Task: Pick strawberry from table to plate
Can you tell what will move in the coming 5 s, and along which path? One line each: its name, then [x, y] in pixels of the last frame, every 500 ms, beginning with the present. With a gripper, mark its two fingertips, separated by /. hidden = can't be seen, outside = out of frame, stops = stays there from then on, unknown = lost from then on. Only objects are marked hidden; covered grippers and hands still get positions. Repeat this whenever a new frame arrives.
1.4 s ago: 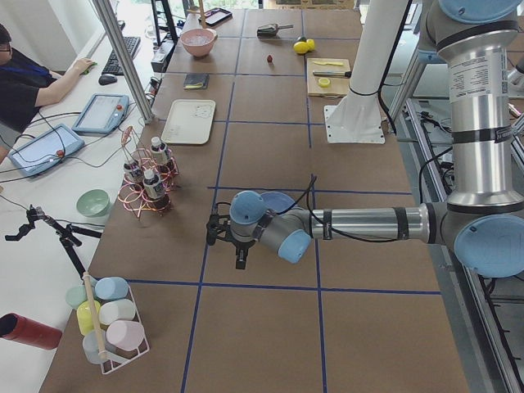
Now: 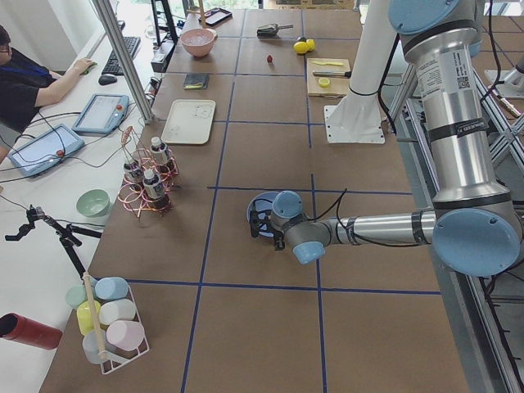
blue plate: [273, 214] [273, 214] [274, 203] [277, 187] [261, 145] [255, 118] [263, 115] [268, 118] stops
robot's left gripper: [277, 245]/[275, 226] [277, 242]/[276, 234] [275, 235]/[275, 233] [279, 209]/[279, 207] [254, 161]/[253, 159] [260, 128]/[260, 127] [271, 128]/[271, 127] [274, 132]/[273, 129] [273, 134]/[268, 119] [267, 124]/[263, 107] [253, 121]/[249, 104]
robot's right gripper: [260, 4]/outside [260, 4]/outside [260, 3]/outside [258, 1]/outside [257, 0]/outside [255, 8]/[255, 2] [254, 10]/[255, 5] [253, 12]/[255, 8] [254, 16]/[256, 11] [259, 31]/[260, 25] [266, 48]/[266, 41]

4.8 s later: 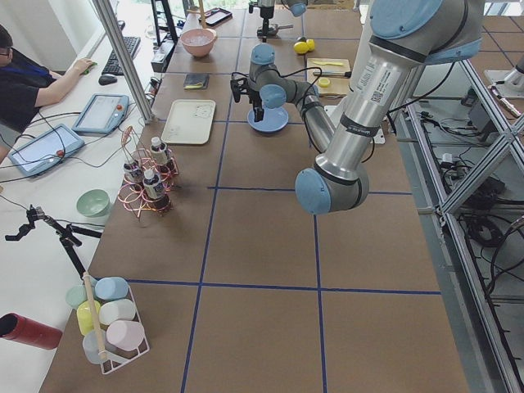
red strawberry: hidden hidden hidden hidden hidden hidden hidden [251, 82] [254, 88] [259, 100] [264, 111]
robot's left gripper: [257, 121]/[252, 104] [248, 123]/[245, 105] [247, 124]/[244, 106] [247, 124]/[243, 106] [247, 124]/[243, 106] [245, 123]/[242, 106] [232, 128]/[230, 111] [216, 150]/[220, 133] [194, 180]/[205, 163] [180, 201]/[195, 184] [180, 207]/[194, 189]
robot's right gripper: [264, 42]/[264, 36] [268, 56]/[268, 48] [269, 61]/[269, 52] [269, 62]/[268, 55] [269, 61]/[269, 58] [268, 58]/[268, 56] [257, 57]/[257, 55] [249, 69]/[250, 67] [253, 98]/[253, 95] [260, 114]/[261, 111] [265, 119]/[265, 115]

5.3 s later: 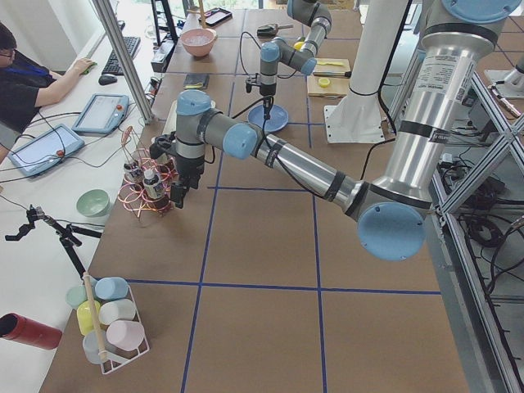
robot's left gripper: [181, 210]/[195, 192] [184, 218]/[199, 200] [192, 246]/[206, 223] [206, 286]/[219, 258] [210, 289]/[221, 261] stops
robot's right gripper: [265, 119]/[265, 115] [259, 110]/[260, 100] [246, 71]/[247, 62] [239, 34]/[237, 27] [248, 19]/[245, 12] [258, 8]/[255, 1] [261, 3]/outside stops

